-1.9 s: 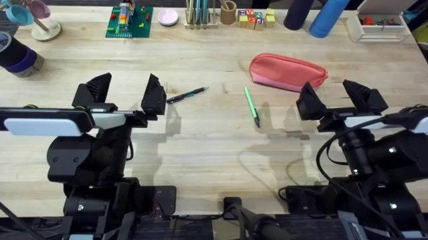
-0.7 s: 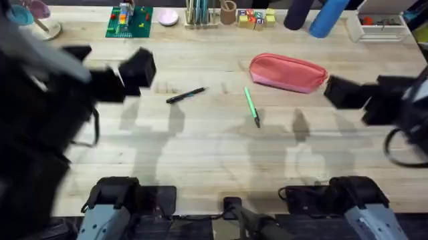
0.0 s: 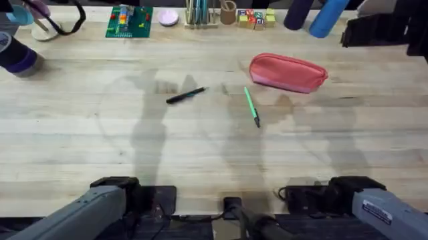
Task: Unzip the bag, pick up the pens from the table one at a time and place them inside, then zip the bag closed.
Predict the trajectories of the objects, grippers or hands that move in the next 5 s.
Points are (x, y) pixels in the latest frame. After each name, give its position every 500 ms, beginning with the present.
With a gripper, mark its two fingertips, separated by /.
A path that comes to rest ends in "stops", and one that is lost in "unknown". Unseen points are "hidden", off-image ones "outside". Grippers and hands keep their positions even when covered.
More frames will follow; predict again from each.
robot's left gripper: outside outside outside/(219, 19) outside/(237, 22) (235, 8)/(243, 42) (248, 21)/(253, 52) (260, 33)/(263, 63) (263, 45)/(266, 72) (266, 51)/(268, 77) (266, 59)/(267, 68) (266, 63)/(266, 63)

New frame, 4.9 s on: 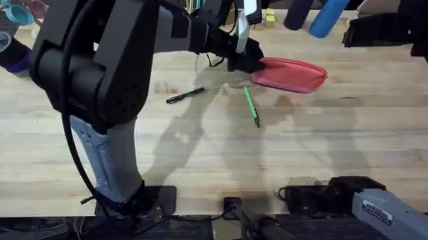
robot's right gripper: (350, 36)/(400, 35) (363, 40)/(414, 41) (365, 45)/(416, 48) (360, 47)/(409, 50) (336, 58)/(377, 63) (323, 65)/(357, 72) (317, 69)/(349, 76) (308, 75)/(339, 80) (315, 74)/(345, 78) (312, 75)/(338, 76) (310, 79)/(324, 80)

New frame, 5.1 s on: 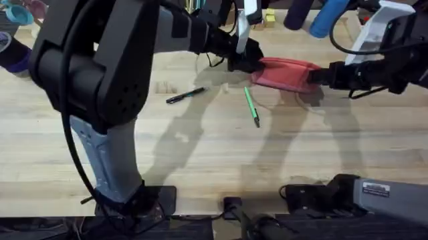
robot's right gripper: (310, 79)/(323, 80) (317, 79)/(322, 79) (322, 78)/(322, 78) (330, 69)/(330, 69) (325, 69)/(325, 69) (309, 64)/(309, 64) (289, 59)/(289, 59) (274, 56)/(274, 56) (258, 58)/(258, 58) (256, 57)/(269, 54) (270, 71)/(300, 63)

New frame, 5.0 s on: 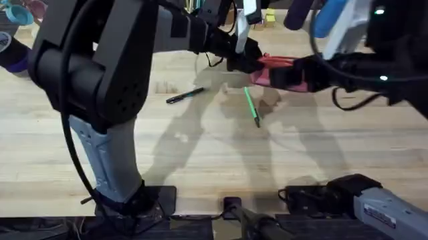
robot's left gripper: (265, 63)/(265, 64) (265, 62)/(265, 64) (265, 51)/(267, 76) (259, 25)/(266, 54) (233, 21)/(247, 52) (228, 20)/(243, 52) stops
robot's right gripper: (270, 71)/(300, 63) (284, 72)/(318, 63) (284, 71)/(318, 63) (283, 54)/(319, 44) (285, 45)/(320, 34) (298, 40)/(335, 24) (302, 57)/(334, 34) (296, 51)/(322, 30) (308, 39)/(308, 39) (313, 40)/(313, 40) (307, 46)/(307, 46)

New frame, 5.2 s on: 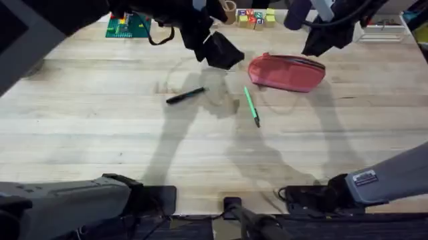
robot's right gripper: (304, 50)/(304, 50) (294, 57)/(294, 57) (286, 67)/(286, 67) (285, 67)/(285, 67) (283, 74)/(286, 60) (282, 79)/(286, 57) (282, 79)/(286, 57) (285, 75)/(290, 51) (297, 57)/(309, 28) (308, 38)/(336, 8) (305, 32)/(338, 14)

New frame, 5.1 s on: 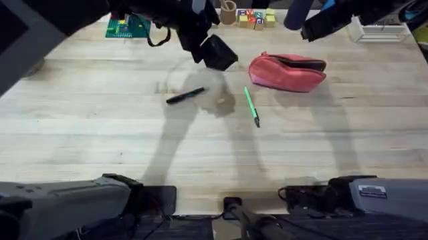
robot's left gripper: (222, 22)/(237, 53) (190, 49)/(208, 77) (174, 53)/(192, 81) (175, 63)/(191, 90) (179, 73)/(192, 98) (183, 84)/(194, 107) (184, 86)/(195, 108) (187, 91)/(192, 102) (190, 97)/(191, 98) (191, 97)/(191, 97) (193, 88)/(193, 88)
robot's right gripper: (305, 32)/(338, 14) (305, 31)/(338, 14) (304, 31)/(338, 14) (304, 31)/(338, 14) (305, 34)/(338, 17) (305, 34)/(338, 17) (305, 34)/(338, 18) (305, 34)/(338, 18) (305, 34)/(338, 18) (305, 34)/(338, 18) (326, 28)/(367, 8)

